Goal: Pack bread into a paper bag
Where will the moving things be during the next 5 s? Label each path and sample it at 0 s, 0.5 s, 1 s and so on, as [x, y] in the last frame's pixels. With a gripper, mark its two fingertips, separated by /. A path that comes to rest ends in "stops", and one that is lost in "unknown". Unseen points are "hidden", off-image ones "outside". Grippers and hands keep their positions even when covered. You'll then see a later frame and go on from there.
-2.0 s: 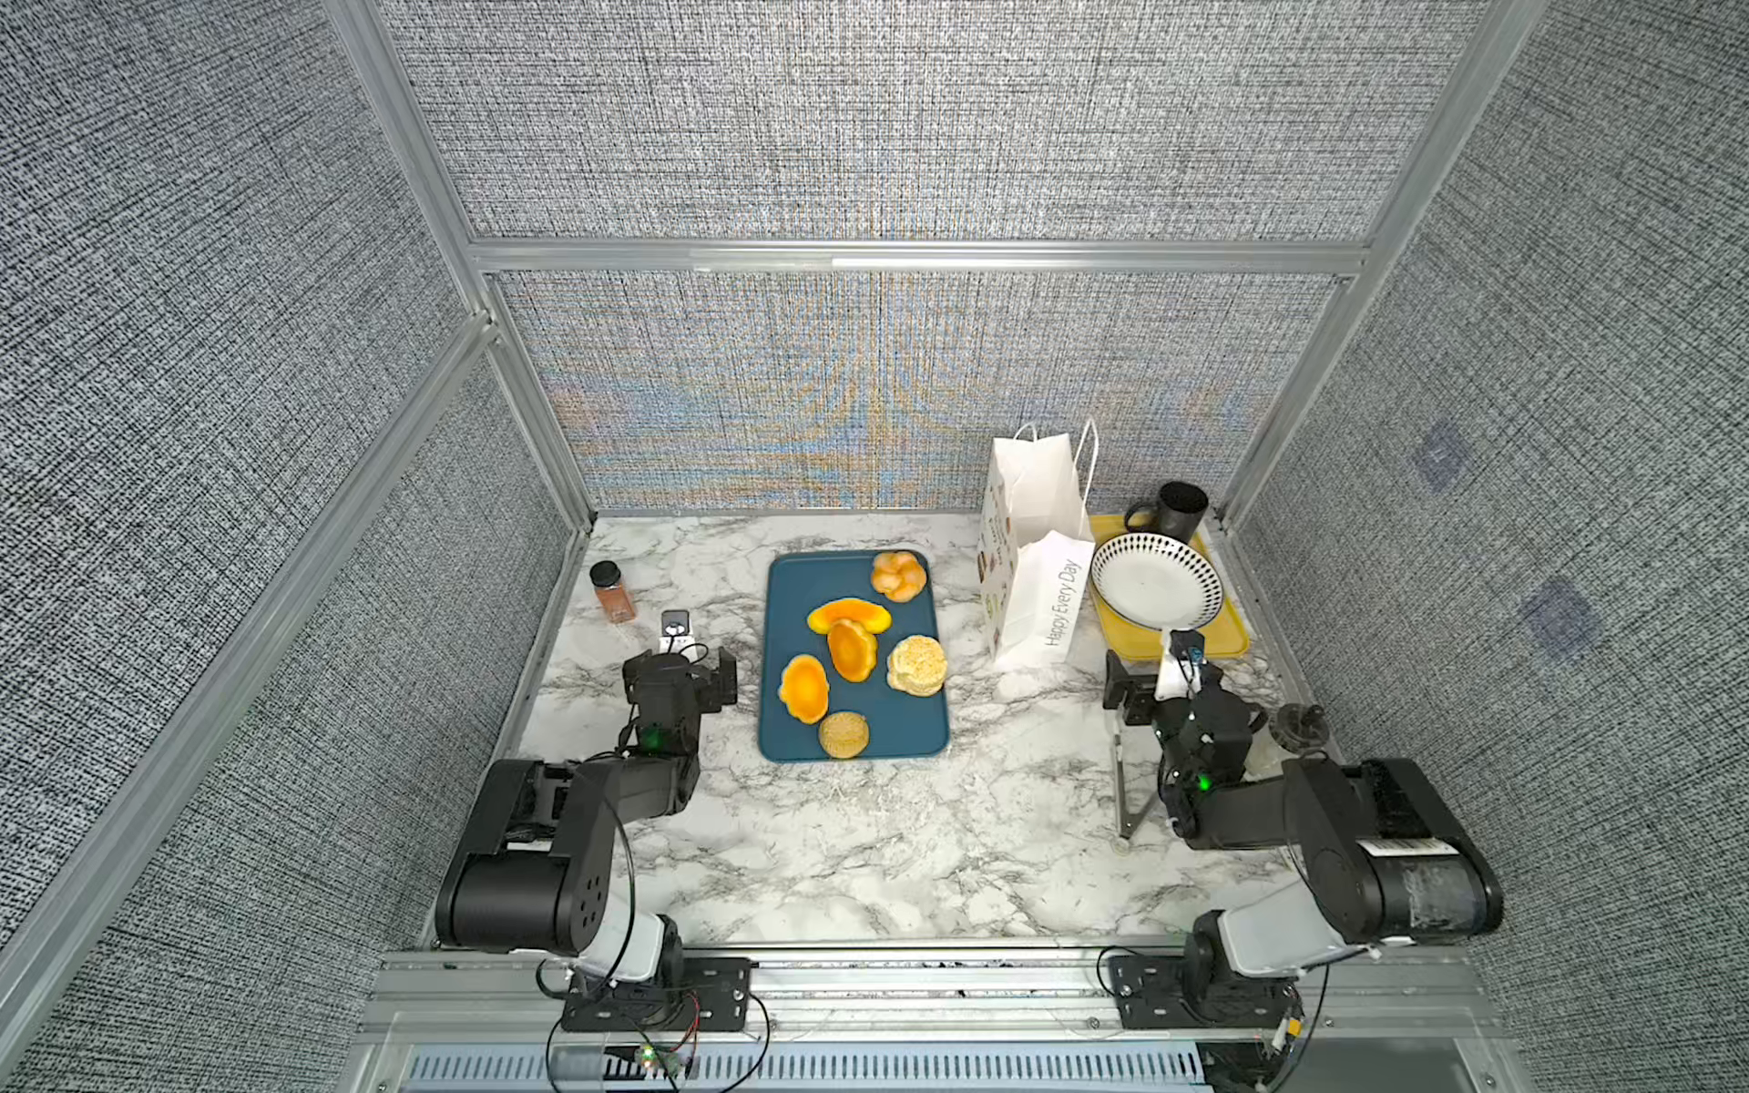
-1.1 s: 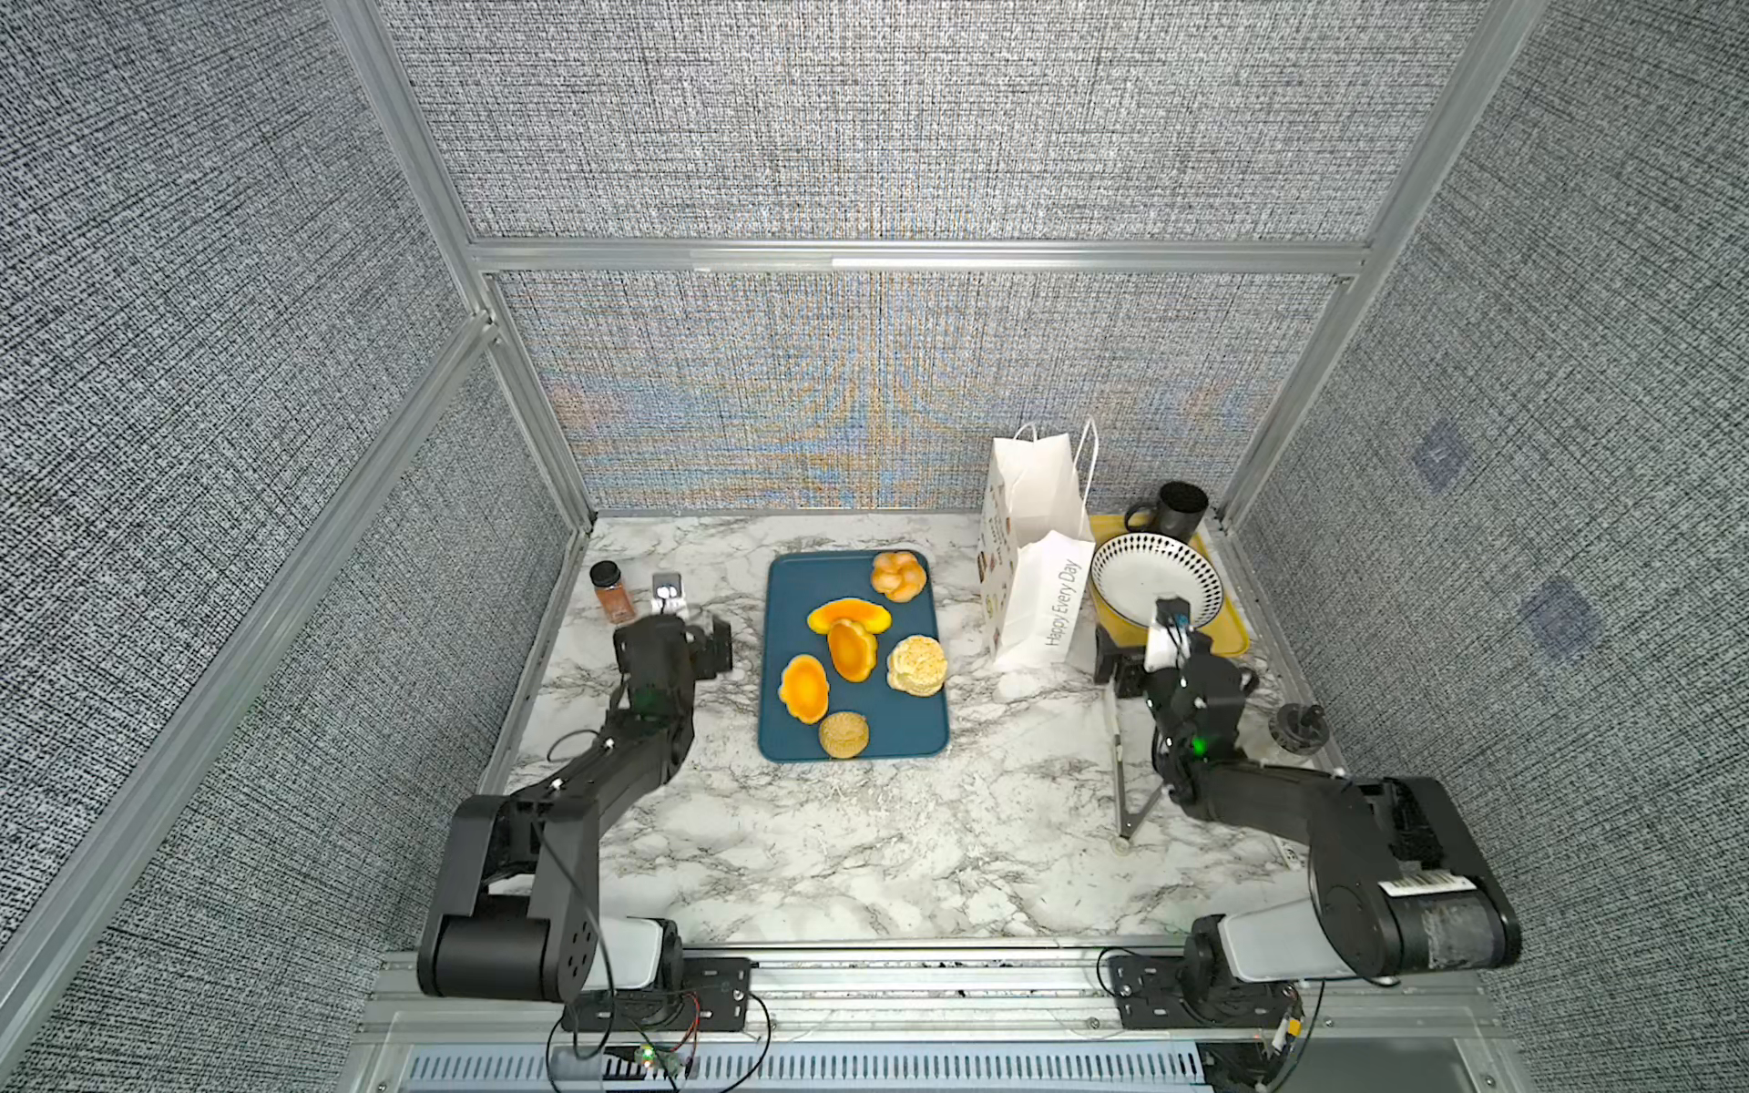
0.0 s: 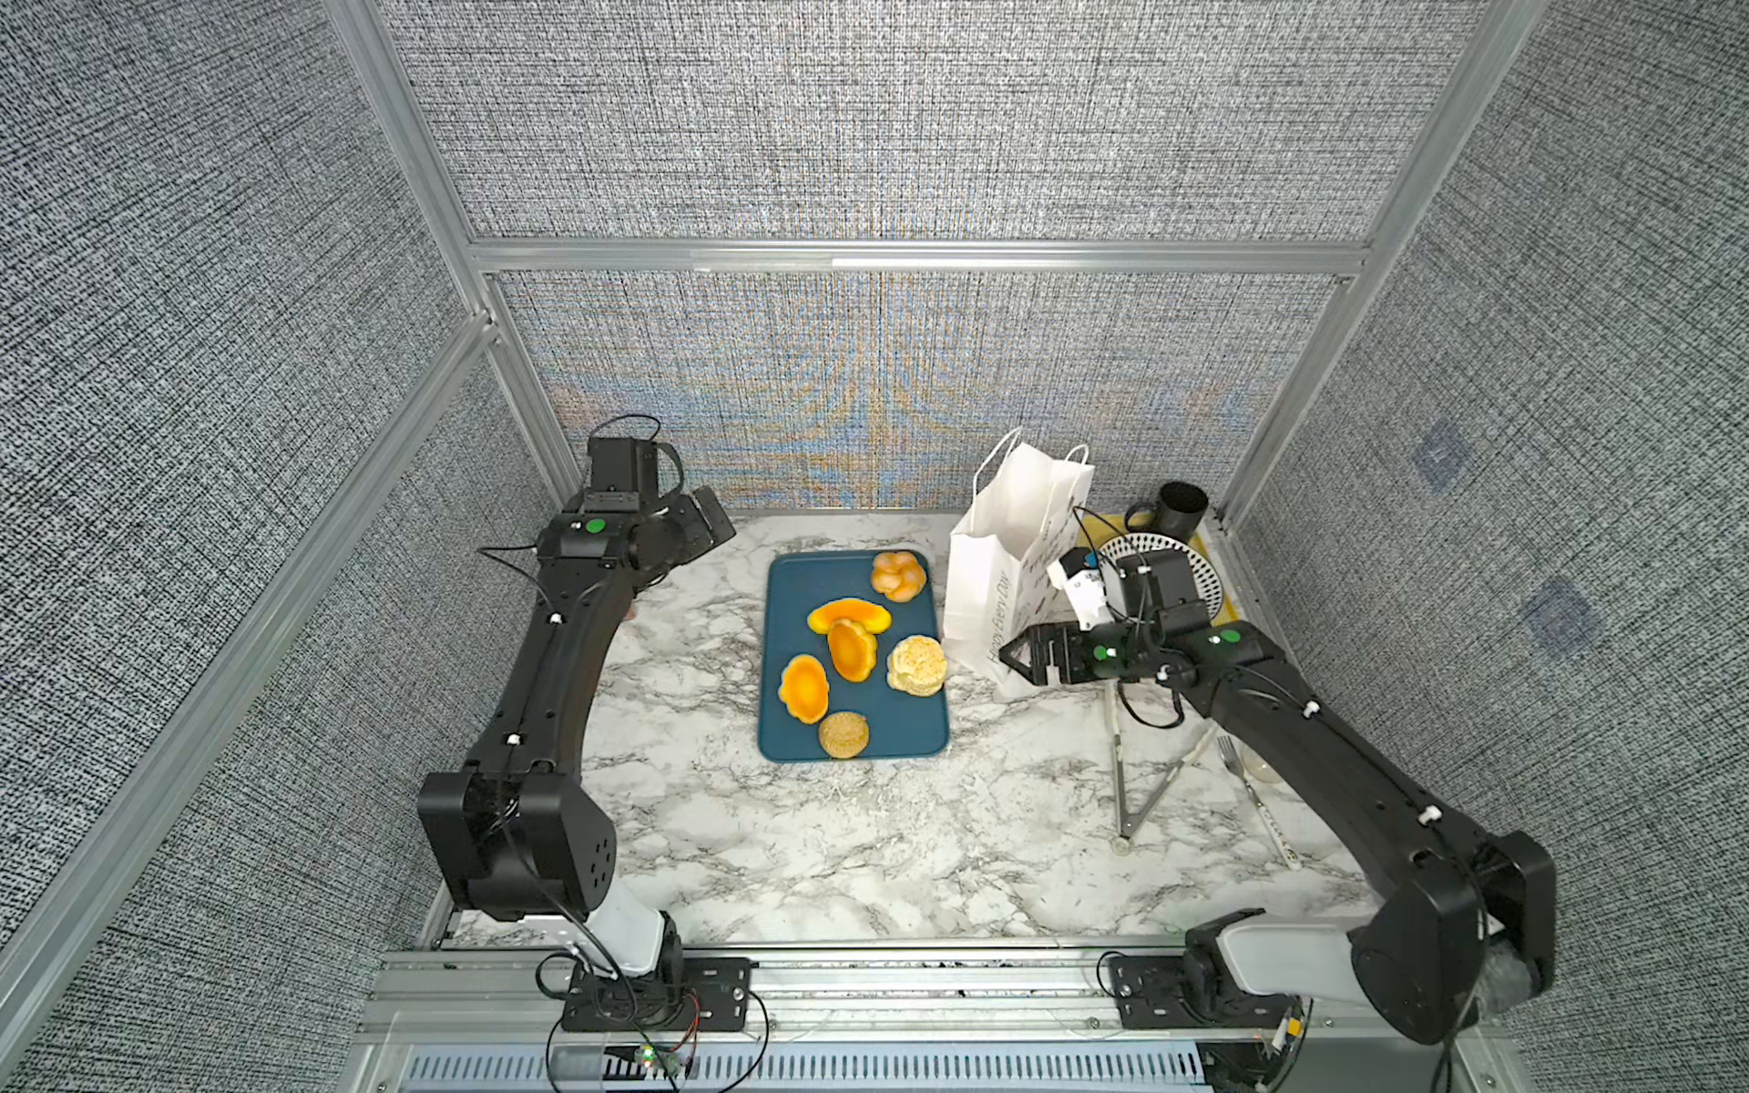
white paper bag: [1014, 557] [1014, 557] [1014, 557] [1014, 557] [1014, 557] [1016, 557] [1026, 549] [961, 526] [824, 557] [747, 596] [716, 601]
robot's left gripper: [659, 557]/[721, 519] [762, 509]/[820, 480] [908, 536]/[964, 523] [925, 542]/[982, 540] [941, 518]/[995, 517] [959, 508]/[981, 508] [981, 520]/[985, 520] [923, 457]/[927, 456] [760, 508]/[765, 508] [686, 551]/[691, 550] [667, 571]/[672, 570]
robot's right gripper: [1001, 654]/[1053, 648] [1033, 630]/[1096, 626] [1075, 578]/[1143, 582] [1070, 577]/[1137, 582] [1073, 587]/[1140, 593] [1086, 581]/[1155, 591] [1081, 595]/[1149, 606] [1066, 599]/[1132, 609] [1044, 603]/[1106, 609] [1034, 601]/[1093, 604] [1026, 596]/[1085, 599]

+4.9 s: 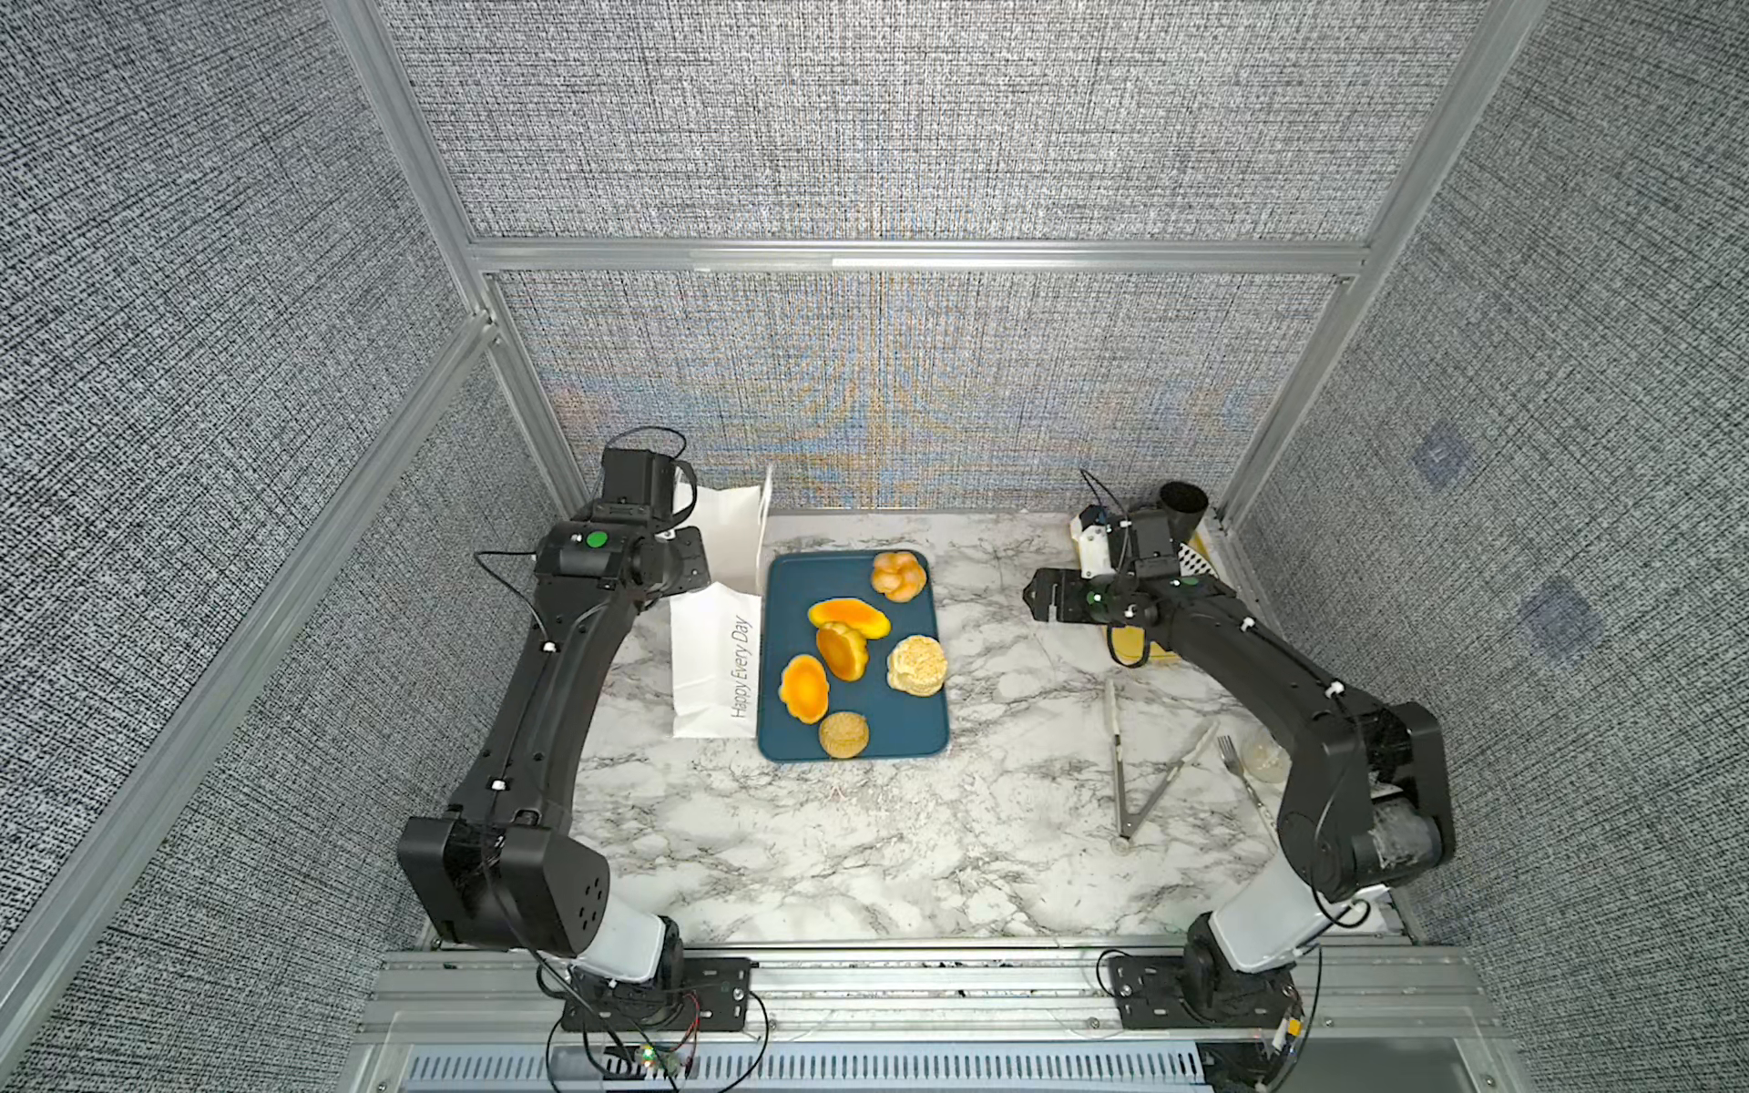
white paper bag: [719, 601] [709, 598] [711, 574] [698, 576] stops
robot's left gripper: [670, 568]/[674, 567] [666, 570]/[670, 569] [626, 561]/[700, 543] [590, 539]/[672, 518] [666, 648]/[733, 616] [685, 612]/[748, 583] [706, 618]/[767, 592] [712, 614]/[773, 590] [714, 601]/[775, 576] [722, 583]/[783, 559] [722, 580]/[784, 559]
robot's right gripper: [1026, 594]/[1085, 597] [1029, 606]/[1088, 611] [1040, 627]/[1101, 634] [1040, 648]/[1101, 655] [1071, 705]/[1137, 721] [1117, 816]/[1183, 867] [1110, 803]/[1172, 855] [1097, 803]/[1161, 850] [1093, 797]/[1154, 846] [1115, 821]/[1173, 876] [1102, 815]/[1156, 864]

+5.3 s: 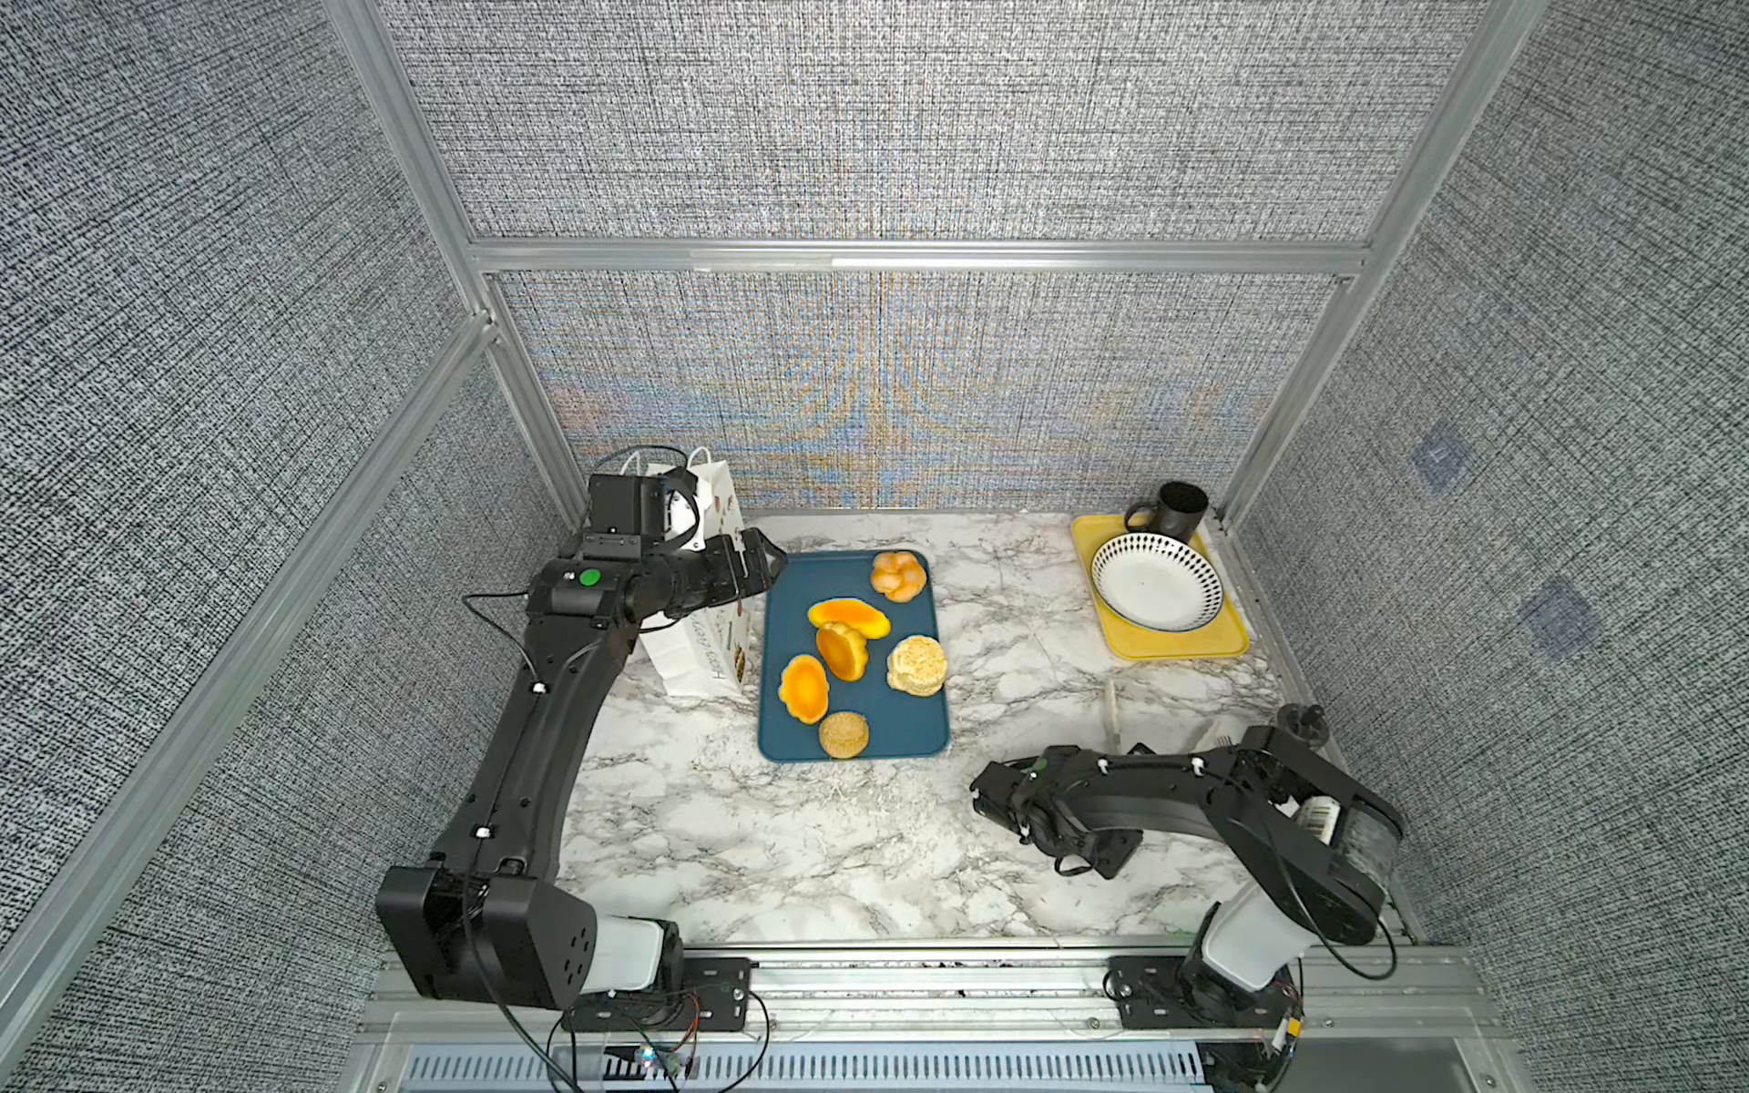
metal tongs with white tips: [1148, 757] [1157, 736] [1170, 721] [1175, 721] [1175, 721] [1169, 715] [1130, 665] [1095, 624] [1084, 628] [1070, 633] [1058, 638]
robot's right gripper: [1105, 818]/[1131, 841] [1089, 802]/[1091, 803] [1065, 734]/[1130, 775] [1168, 741]/[1239, 787] [1150, 746]/[1216, 788] [1139, 730]/[1206, 761] [1084, 684]/[1140, 703] [1031, 645]/[1083, 659] [1028, 660]/[1081, 677] [1021, 650]/[1074, 677] [1045, 655]/[1091, 689]

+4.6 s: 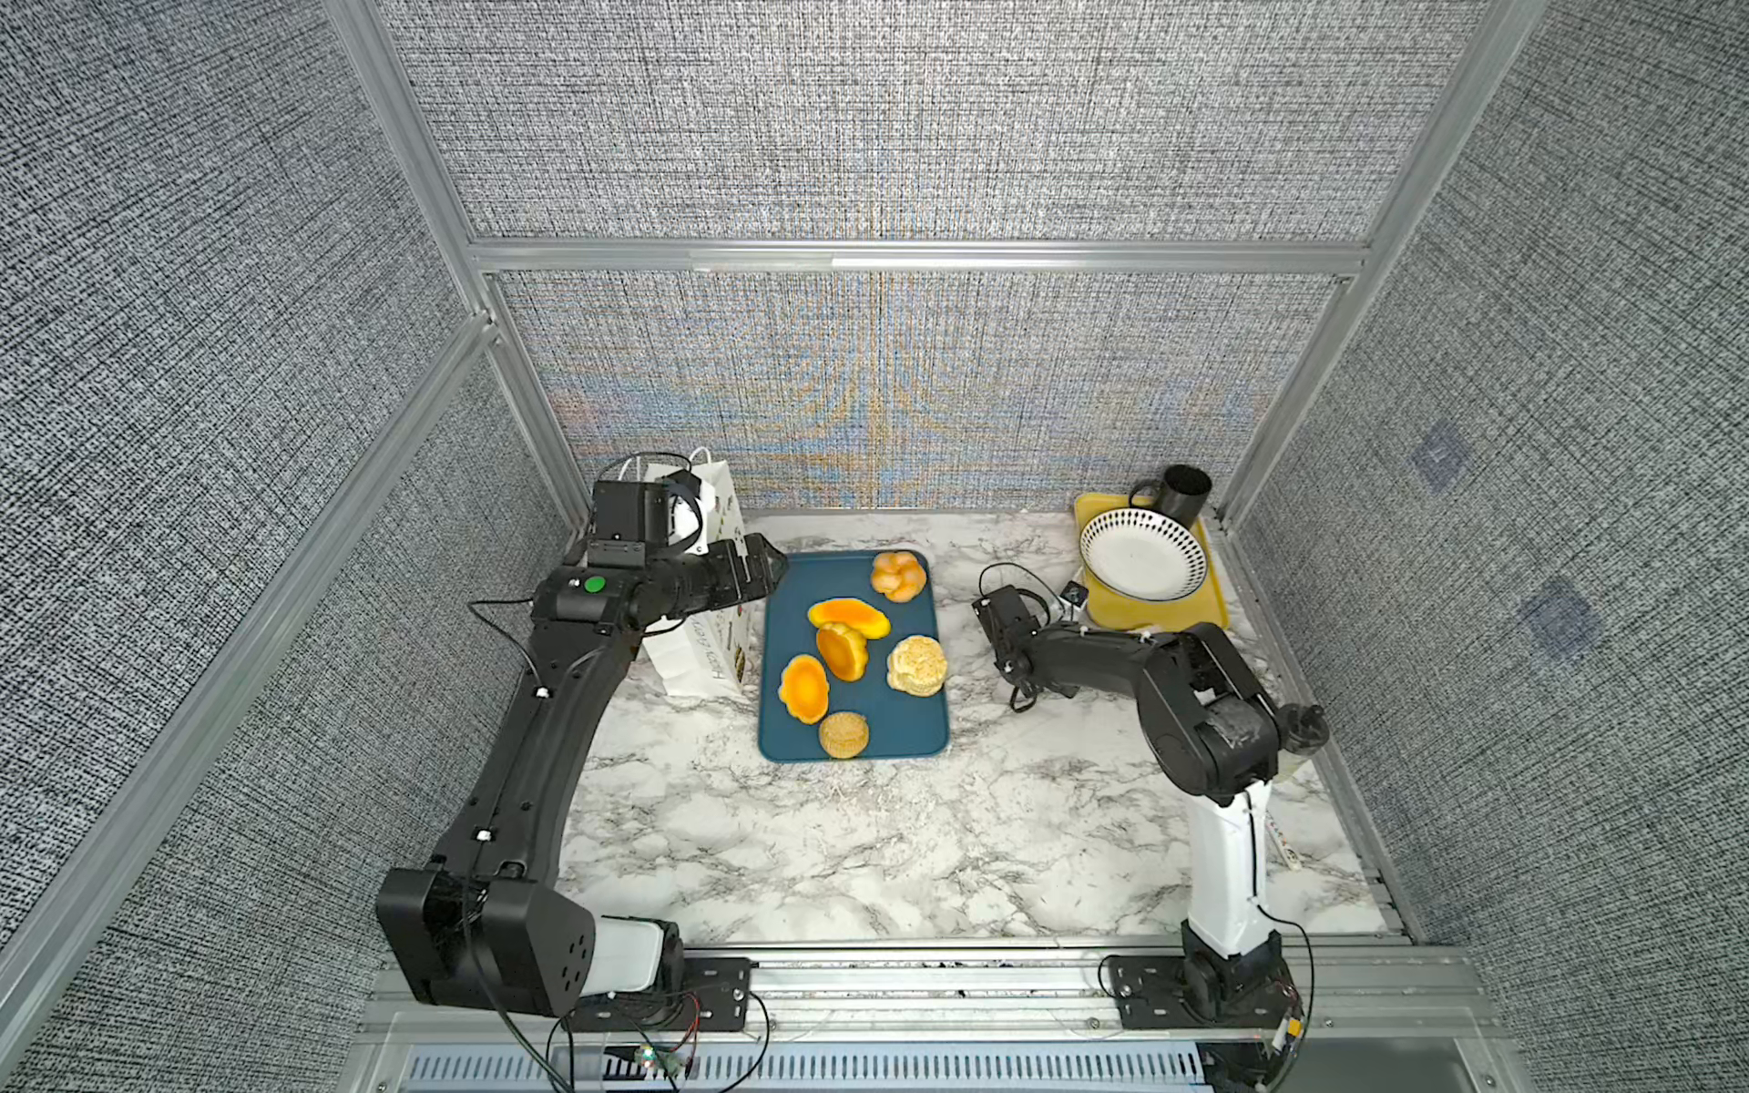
metal tongs with white tips: [1066, 634] [1055, 639] [1058, 659] hidden hidden hidden hidden [960, 678] [967, 678] [965, 691] [990, 673]
yellow cutting board: [1148, 563] [1148, 563] [1194, 574] stops
white plate with patterned rim: [1142, 555] [1142, 555] [1192, 566] [1207, 570] stops
robot's left gripper: [724, 581]/[787, 563] [727, 572]/[790, 553] [734, 570]/[797, 553] [738, 564]/[799, 547] [743, 548]/[803, 531] [743, 546]/[804, 529] [742, 540]/[802, 524] [737, 545]/[799, 528] [739, 545]/[801, 528] [716, 543]/[784, 526] [651, 592]/[729, 568]
robot's right gripper: [1028, 650]/[1079, 679] [1045, 655]/[1091, 690] [1064, 671]/[1091, 692] [1051, 673]/[1080, 691] [994, 697]/[1023, 705] [1007, 700]/[1034, 705] [957, 672]/[977, 672] [957, 708]/[973, 706] [972, 718]/[987, 716] [969, 727]/[984, 725] [989, 699]/[1006, 696]

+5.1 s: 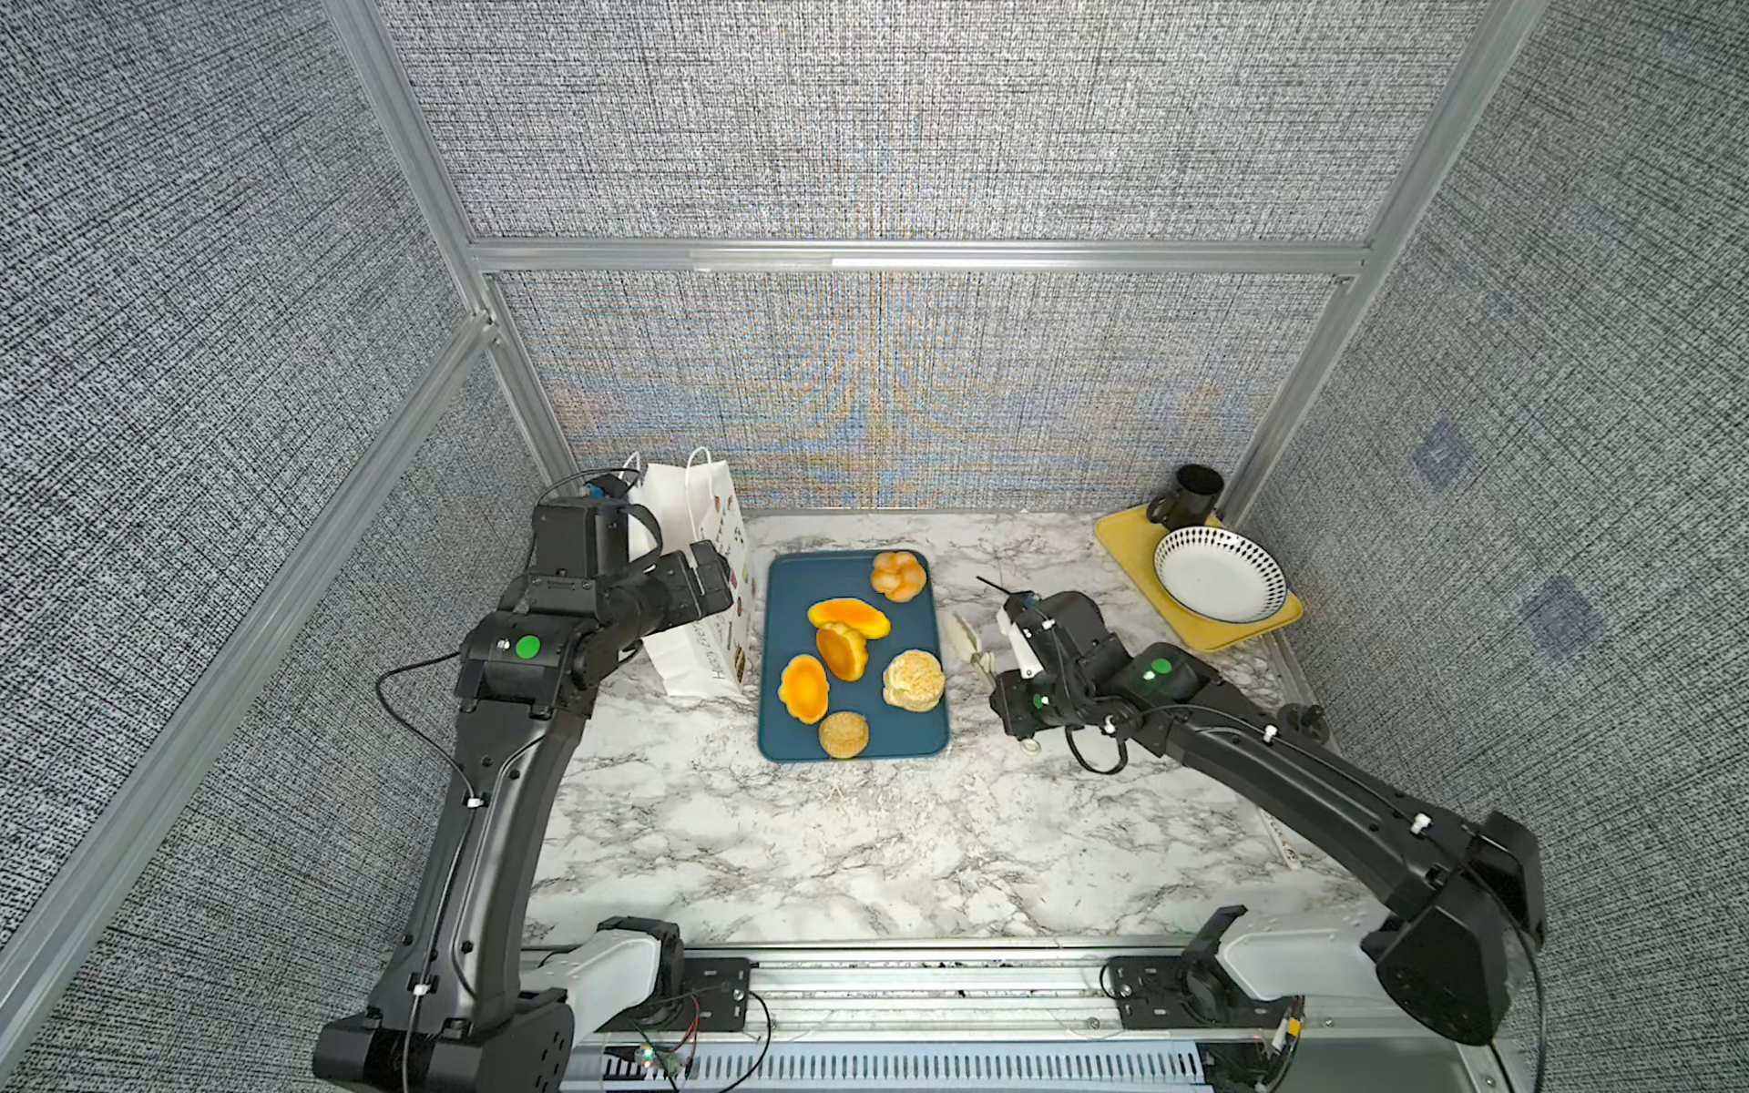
pale round bread: [913, 680] [913, 678] [904, 676] [900, 669] [907, 645] [891, 594] [856, 488] [825, 396] [814, 393] [801, 389] [787, 372]
metal tongs with white tips: [995, 669] [969, 705] [954, 703] [946, 694] [948, 678] [935, 630] [903, 533] [874, 448] [865, 445] [855, 441] [842, 429]
robot's left gripper: [647, 590]/[725, 564] [642, 596]/[720, 567] [642, 600]/[720, 570] [640, 607]/[718, 577] [621, 601]/[702, 569] [571, 615]/[650, 569] [556, 574]/[612, 521] [577, 583]/[628, 538] [578, 577]/[620, 544] [606, 565]/[640, 538] [640, 568]/[655, 559]
robot's right gripper: [992, 703]/[1008, 700] [981, 732]/[1006, 726] [976, 731]/[1001, 724] [947, 712]/[972, 704] [956, 703]/[963, 701] [952, 662]/[966, 657] [900, 537]/[914, 532] [891, 471]/[906, 467] [875, 472]/[889, 469] [868, 471]/[881, 468] [858, 457]/[871, 455]

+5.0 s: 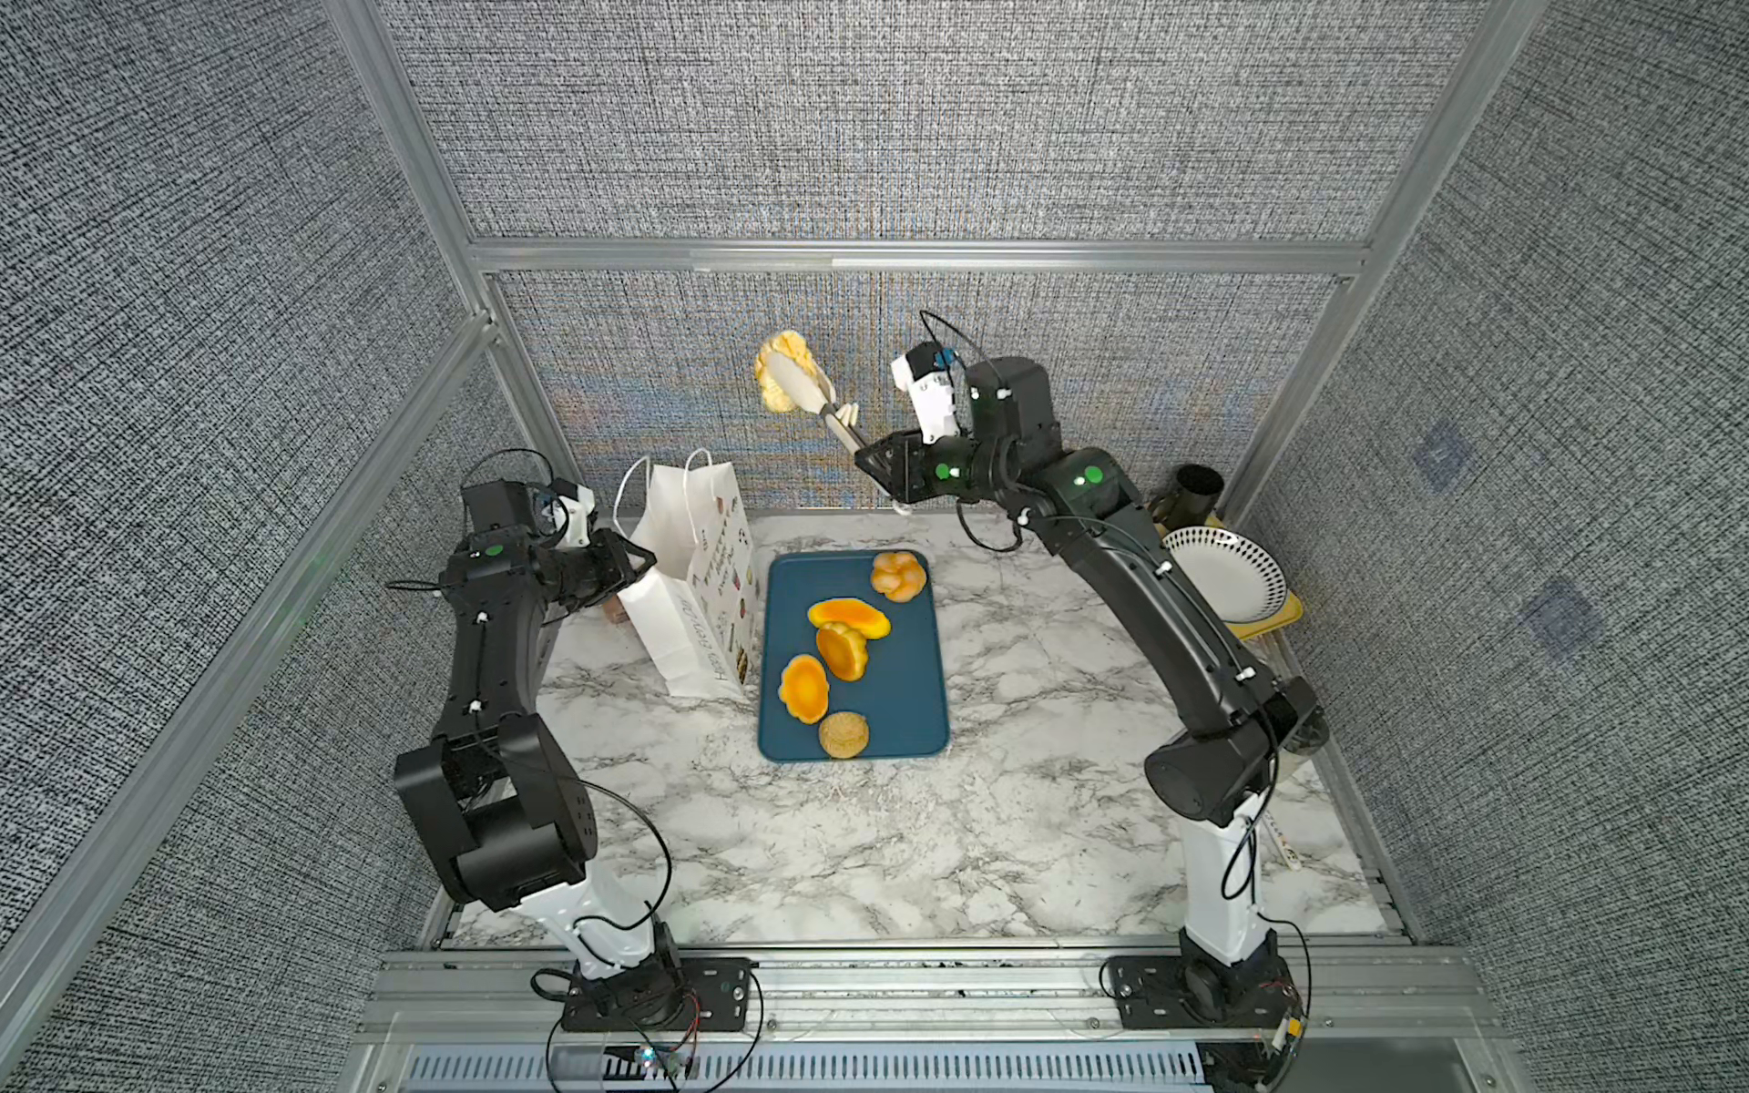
white paper bag: [694, 577] [713, 563] [721, 555] [727, 547] [730, 540] [731, 533] [731, 527] [725, 534] [720, 536] [688, 520] [683, 527]
pale round bread: [787, 372] [760, 358] [719, 377] [707, 418] [720, 441] [726, 454] [721, 477] [719, 498] hidden hidden hidden
metal tongs with white tips: [842, 429] [820, 418] [787, 432] [777, 465] [788, 481] [791, 490] [787, 500] [789, 492] [799, 476] [836, 532] [884, 619]
robot's left gripper: [640, 568]/[655, 559] [673, 553]/[676, 551] [684, 539]/[687, 537] [697, 527]/[700, 525] [696, 523]/[699, 521] [697, 515]/[700, 513] [693, 509]/[696, 507] [686, 516]/[689, 514] [679, 518]/[682, 516] [646, 498]/[650, 496] [647, 507]/[650, 505]
robot's right gripper: [858, 457]/[871, 455] [837, 452]/[849, 450] [811, 466]/[823, 462] [796, 490]/[807, 487] [806, 509]/[816, 508] [805, 511]/[816, 511] [803, 519]/[819, 518] [808, 507]/[825, 506] [817, 496]/[834, 494] [858, 541]/[876, 536] [909, 636]/[928, 631]

